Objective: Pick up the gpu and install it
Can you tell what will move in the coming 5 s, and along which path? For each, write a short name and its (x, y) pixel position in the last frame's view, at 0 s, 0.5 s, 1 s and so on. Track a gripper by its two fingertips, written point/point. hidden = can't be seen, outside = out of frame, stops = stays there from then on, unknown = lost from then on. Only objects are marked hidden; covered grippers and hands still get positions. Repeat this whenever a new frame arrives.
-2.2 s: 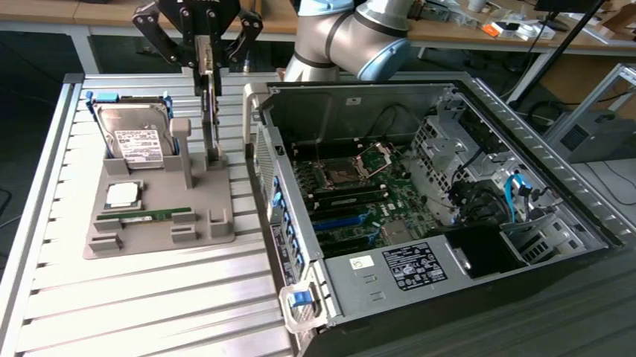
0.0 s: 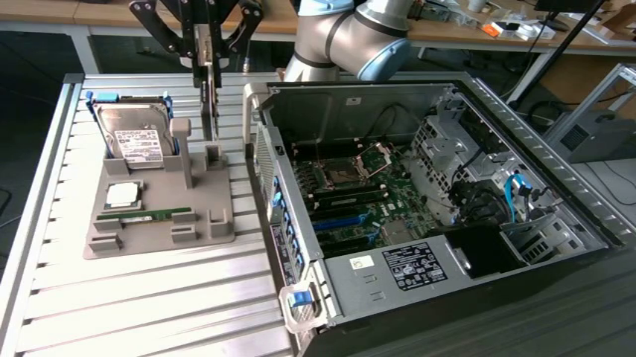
graphics card: (209, 96) (209, 96) (210, 95) (215, 96) (221, 98) (228, 99) (234, 100) (239, 100) (245, 100) (250, 100) (255, 100)
gripper: (215, 82)/(201, 82) (215, 80)/(200, 80) (215, 80)/(201, 80) (217, 84)/(202, 84) (224, 87)/(209, 87) (232, 87)/(217, 87) (238, 87)/(224, 87) (245, 87)/(230, 87) (249, 87)/(235, 87) (253, 87)/(239, 87) (256, 87)/(243, 87)

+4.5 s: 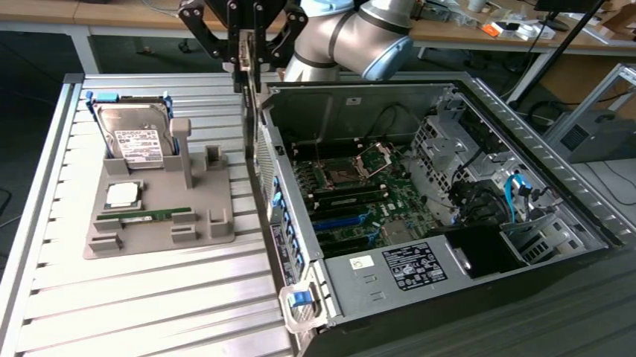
graphics card: (250, 100) (255, 100) (258, 100) (261, 100) (265, 100) (268, 100) (270, 100) (273, 100) (277, 100) (281, 101) (286, 101)
gripper: (253, 87)/(239, 87) (256, 87)/(243, 87) (261, 87)/(247, 87) (263, 87)/(250, 87) (267, 87)/(253, 87) (270, 87)/(256, 87) (272, 87)/(259, 87) (275, 87)/(261, 87) (278, 87)/(264, 87) (281, 87)/(267, 87) (285, 87)/(271, 87)

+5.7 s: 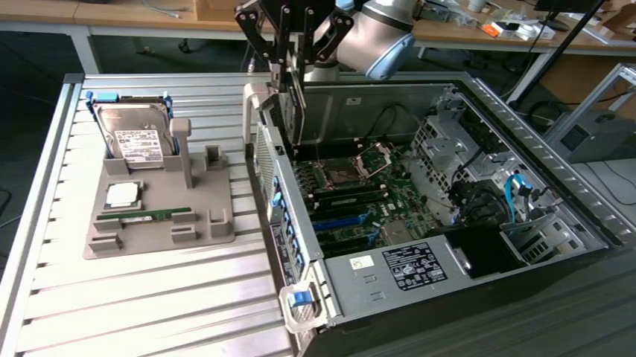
graphics card: (295, 103) (298, 103) (301, 103) (304, 103) (308, 103) (311, 103) (315, 103) (319, 104) (322, 105) stops
gripper: (295, 88)/(282, 88) (299, 88)/(285, 88) (301, 88)/(288, 88) (304, 88)/(291, 88) (307, 88)/(295, 88) (310, 88)/(298, 88) (314, 89)/(301, 89) (318, 89)/(306, 89) (320, 90)/(308, 90) (324, 91)/(312, 91) (326, 91)/(314, 91)

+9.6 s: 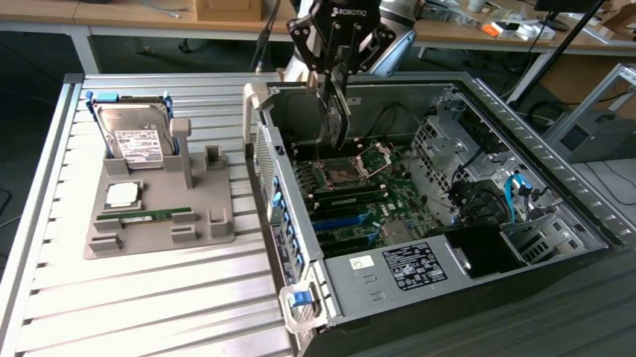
graphics card: (337, 111) (338, 111) (339, 111) (341, 112) (343, 113) (344, 114) (345, 114) stops
gripper: (337, 96)/(325, 96) (338, 96)/(326, 96) (339, 97)/(327, 97) (341, 97)/(329, 98) (342, 98)/(330, 98) (343, 99)/(332, 99) (344, 99)/(333, 99) stops

